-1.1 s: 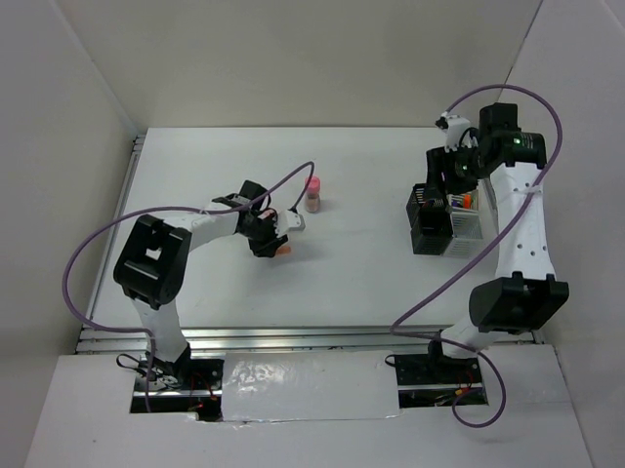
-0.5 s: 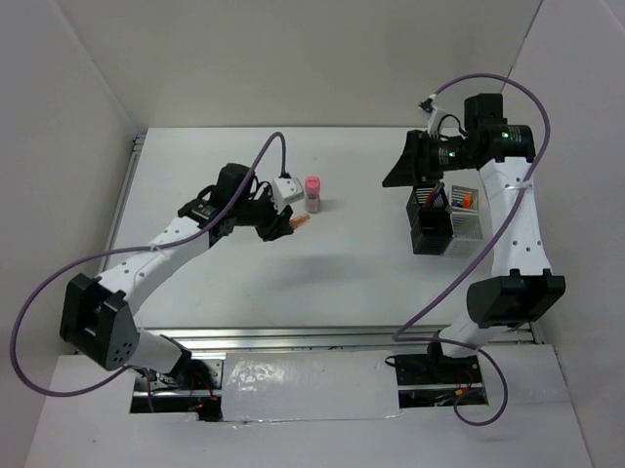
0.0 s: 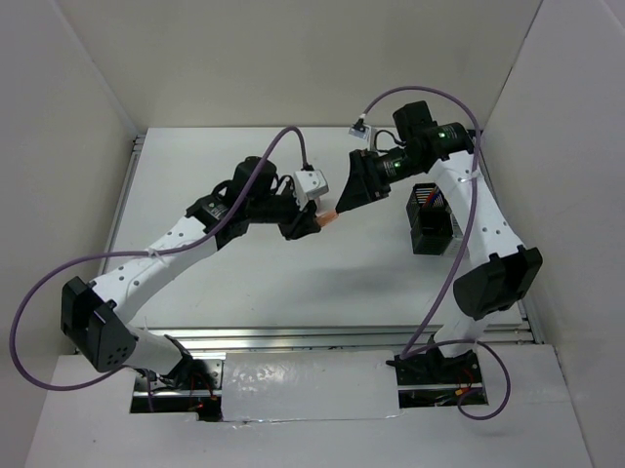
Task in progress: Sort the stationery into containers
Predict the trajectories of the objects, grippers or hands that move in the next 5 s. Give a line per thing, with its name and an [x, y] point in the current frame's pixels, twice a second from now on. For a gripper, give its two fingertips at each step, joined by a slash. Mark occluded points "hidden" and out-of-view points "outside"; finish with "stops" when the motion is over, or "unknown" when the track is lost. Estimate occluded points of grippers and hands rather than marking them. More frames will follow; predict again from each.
orange eraser: [326, 218] [327, 214] [328, 213] [350, 211] [446, 204] [475, 221] [469, 228] hidden hidden hidden hidden
robot's left gripper: [317, 219]/[321, 228] [319, 212]/[324, 222] [322, 213]/[327, 222] [304, 202]/[319, 228] [266, 197]/[292, 212] [254, 194]/[284, 198] [250, 202]/[275, 198] [259, 206]/[283, 202] [258, 217]/[281, 212] [267, 226]/[285, 224] [268, 223]/[283, 221]
robot's right gripper: [337, 209]/[346, 206] [332, 210]/[342, 210] [334, 210]/[335, 210] [360, 199]/[362, 199] [475, 210]/[479, 210] [484, 211]/[488, 211] [466, 213]/[483, 214] [459, 198]/[477, 199] [456, 198]/[473, 200] [452, 197]/[469, 198] [446, 196]/[462, 196]

